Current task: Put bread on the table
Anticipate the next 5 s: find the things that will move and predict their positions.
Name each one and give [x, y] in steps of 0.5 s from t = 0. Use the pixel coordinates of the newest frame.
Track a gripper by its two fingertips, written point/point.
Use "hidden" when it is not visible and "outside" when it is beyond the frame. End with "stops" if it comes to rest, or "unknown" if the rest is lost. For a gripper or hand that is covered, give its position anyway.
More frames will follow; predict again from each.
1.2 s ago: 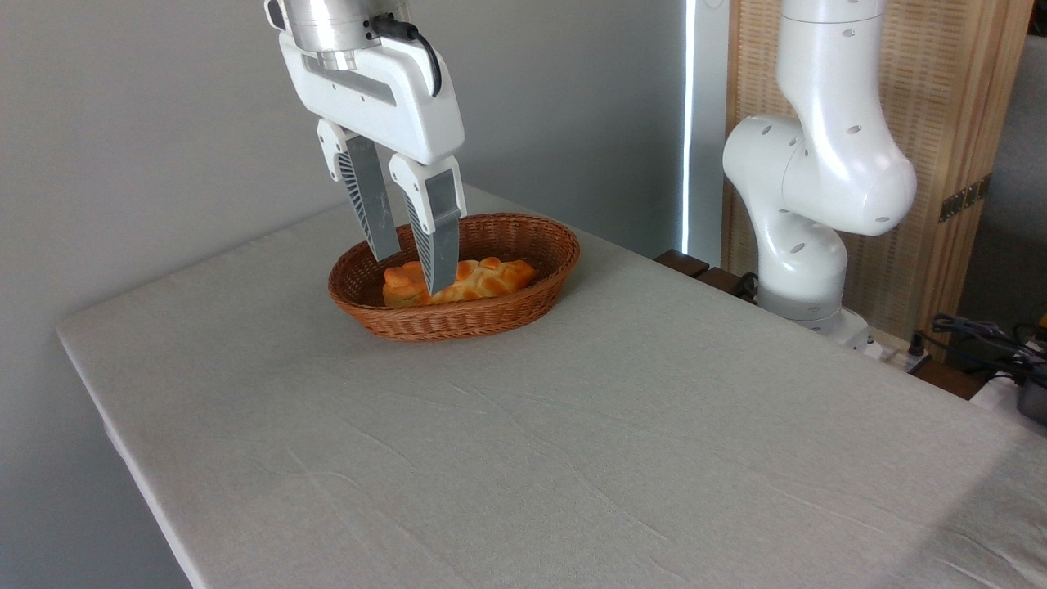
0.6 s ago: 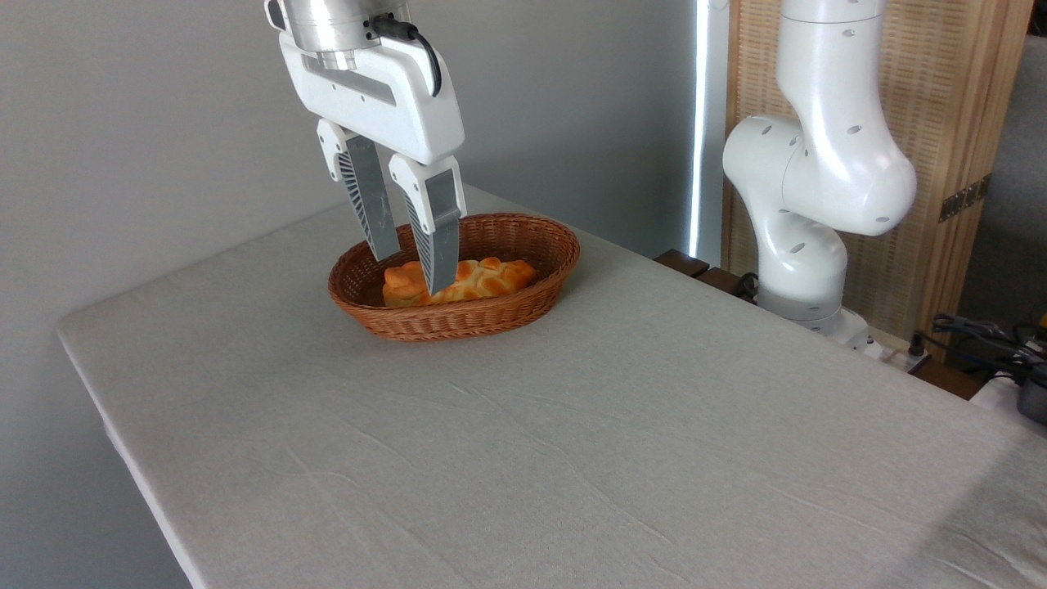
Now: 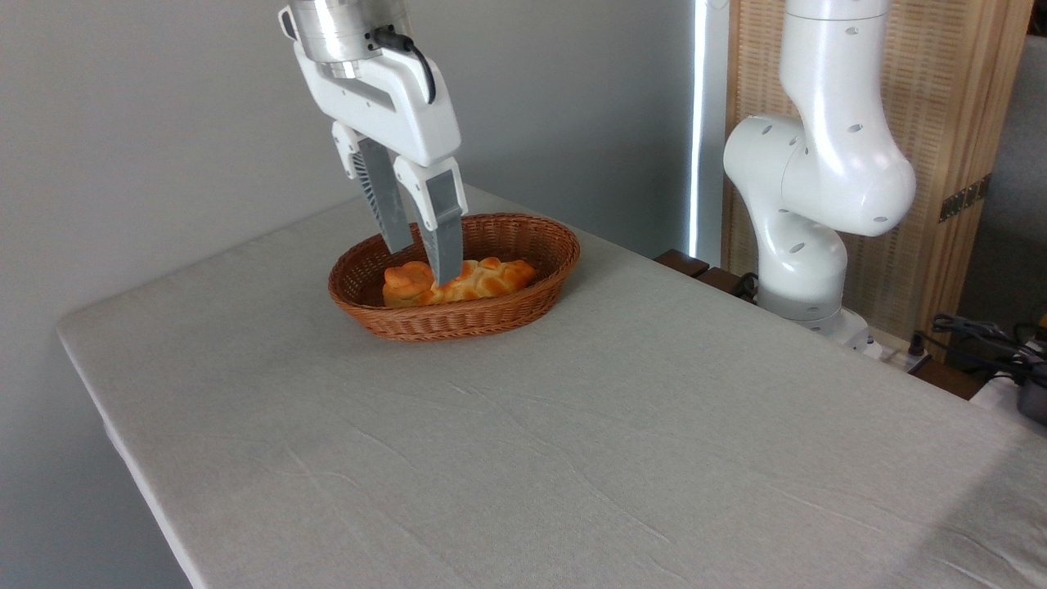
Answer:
braided bread loaf: [469, 285] [469, 285] [469, 285] [469, 285] [469, 285] [468, 286] [468, 286] [466, 286] [454, 251] [446, 228] [399, 266]
robot gripper: [401, 249]/[447, 283] [421, 227]/[456, 260] [443, 230]/[465, 259] [459, 252]/[480, 280] [464, 266]/[484, 294] [462, 272]/[481, 299] [461, 275]/[478, 298] [464, 281]/[475, 295] [459, 234]/[467, 246] [443, 214]/[450, 226] [400, 248]/[408, 261]

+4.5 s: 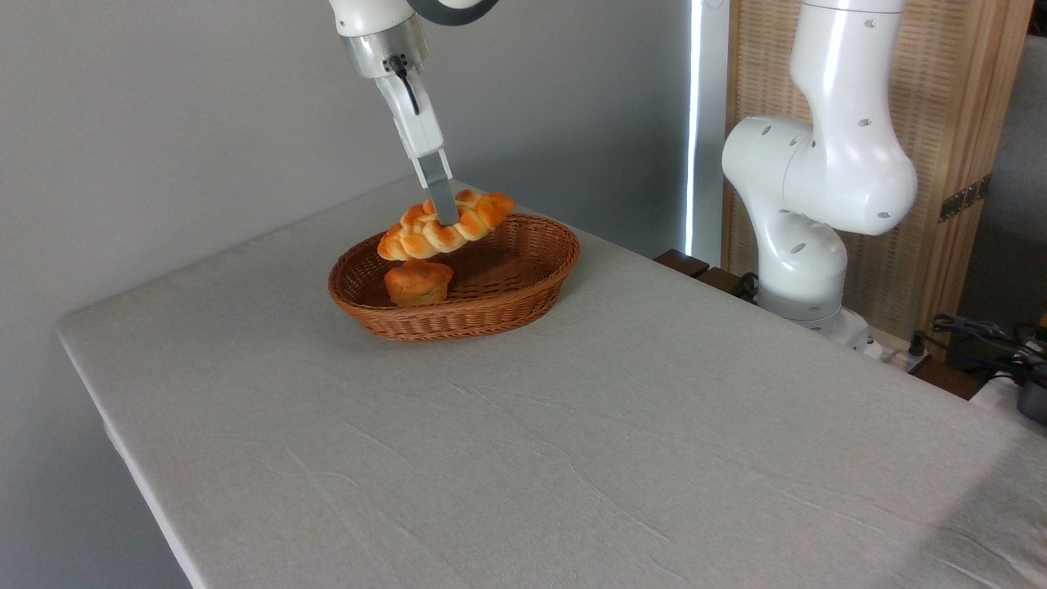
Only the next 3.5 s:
braided bread loaf: [445, 226] [394, 270] [366, 398] [366, 401] [363, 408] stops
robot gripper: [442, 213]/[448, 224] [396, 252]/[404, 265] [370, 383]/[378, 398] [370, 386]/[378, 401] [357, 351]/[387, 375] [344, 316]/[396, 350] [385, 270]/[443, 304] [366, 264]/[421, 302]

